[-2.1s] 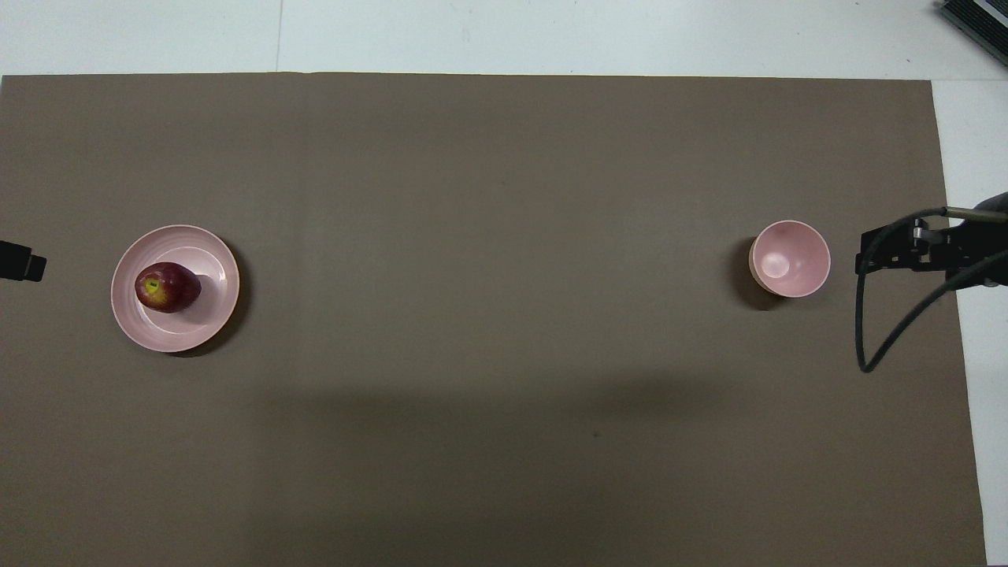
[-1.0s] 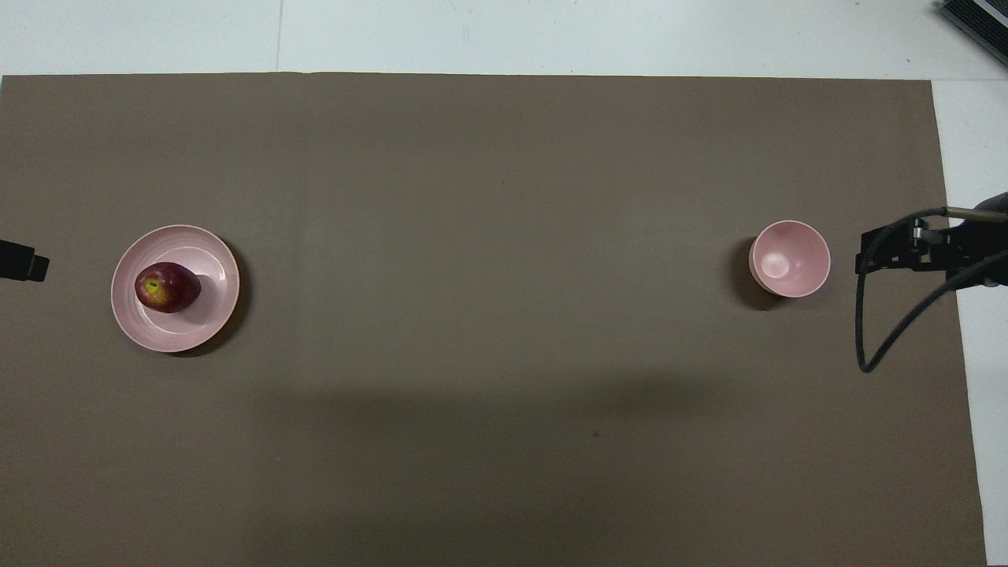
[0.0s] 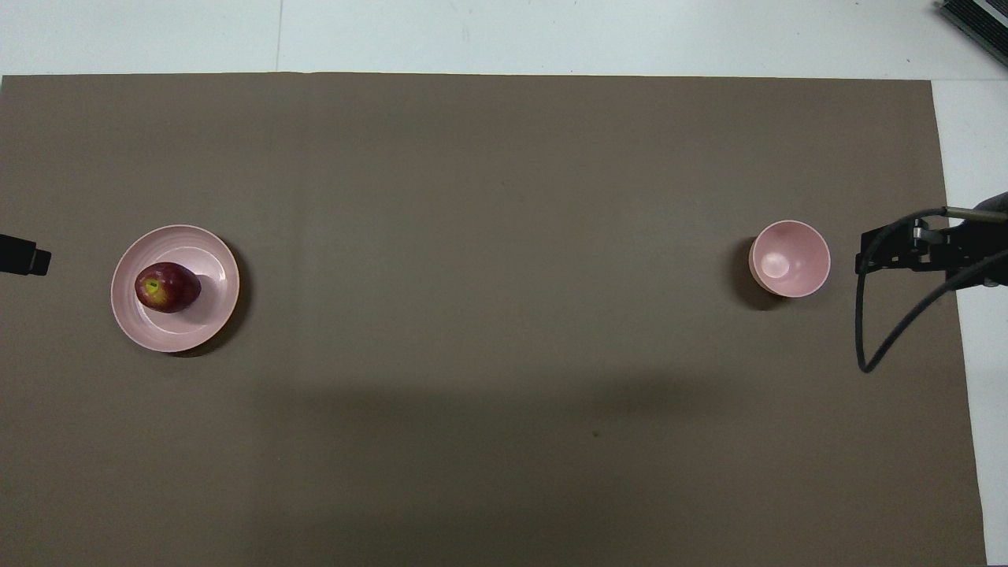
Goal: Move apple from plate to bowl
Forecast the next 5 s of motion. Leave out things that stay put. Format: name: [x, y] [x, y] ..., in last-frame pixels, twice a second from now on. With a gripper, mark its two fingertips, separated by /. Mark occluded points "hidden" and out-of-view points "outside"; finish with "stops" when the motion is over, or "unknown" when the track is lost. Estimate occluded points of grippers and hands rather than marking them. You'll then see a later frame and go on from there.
red apple: [167, 287] [167, 287] [167, 287] [167, 287] [167, 287] [167, 287] [162, 282] [165, 273] [255, 268] [339, 274] [379, 280]
robot's left gripper: [33, 263]/outside [66, 251]/outside [112, 254]/[39, 240] [154, 254]/[93, 244] [178, 265]/[123, 259] [187, 287]/[133, 281] [179, 280]/[133, 275] [180, 273]/[132, 264] [269, 267]/[228, 261] [355, 269]/[318, 270] [394, 275]/[356, 277]
robot's right gripper: [948, 279]/[862, 265] [948, 279]/[862, 265] [948, 279]/[862, 265] [948, 284]/[862, 269] [932, 293]/[849, 271] [822, 334]/[758, 288] [710, 348]/[665, 289] [614, 344]/[589, 278] [526, 336]/[522, 269] [470, 333]/[473, 268] [434, 338]/[442, 272]

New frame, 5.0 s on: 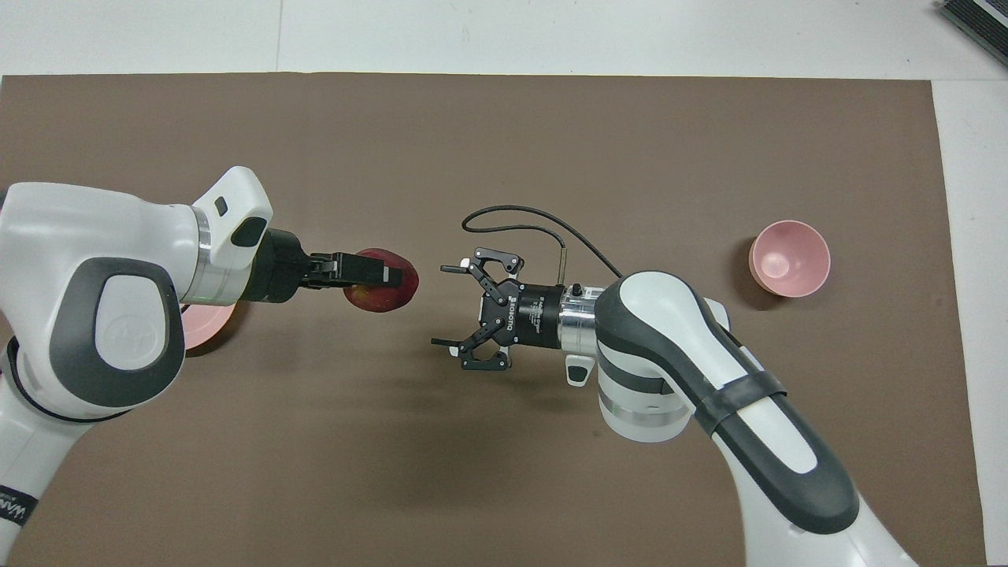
red apple: [381, 280] [403, 287] [411, 305] [419, 309] [422, 307] [425, 307] [428, 309] [428, 307] [430, 306] [445, 299] [499, 272]
robot's left gripper: [395, 275]/[358, 277] [418, 282]/[379, 284] [427, 301]/[387, 303] [434, 303]/[393, 306] [437, 299]/[396, 301] [441, 301]/[400, 304] [443, 302]/[402, 305] [443, 301]/[402, 304] [444, 301]/[399, 304] [420, 300]/[370, 301] [313, 287]/[255, 284]
robot's right gripper: [433, 338]/[441, 273] [420, 343]/[428, 277] [430, 330]/[439, 264] [425, 334]/[434, 267] [419, 334]/[428, 265] [398, 332]/[404, 279] [403, 333]/[410, 276] [409, 335]/[418, 277] [410, 334]/[418, 277] [428, 328]/[433, 274] [493, 293]/[496, 241]

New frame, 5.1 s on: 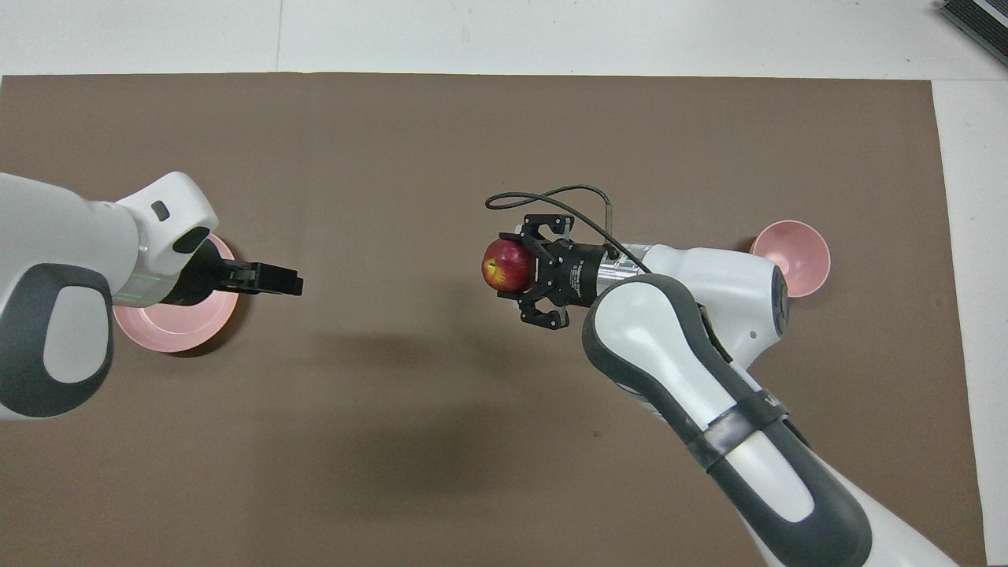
red apple: [510, 266] [611, 247] [716, 241] [796, 258] stops
robot's left gripper: [286, 283]/[227, 281] [176, 233]/[104, 225] [88, 232]/outside [52, 254]/outside [39, 280]/outside stops
robot's right gripper: [504, 290]/[504, 238] [611, 270]/[596, 220] [715, 261]/[690, 218] [817, 274]/[784, 239] [803, 283]/[771, 251] [814, 273]/[772, 237] [868, 258]/[807, 240] [896, 271]/[820, 259] [950, 294]/[863, 282] stops

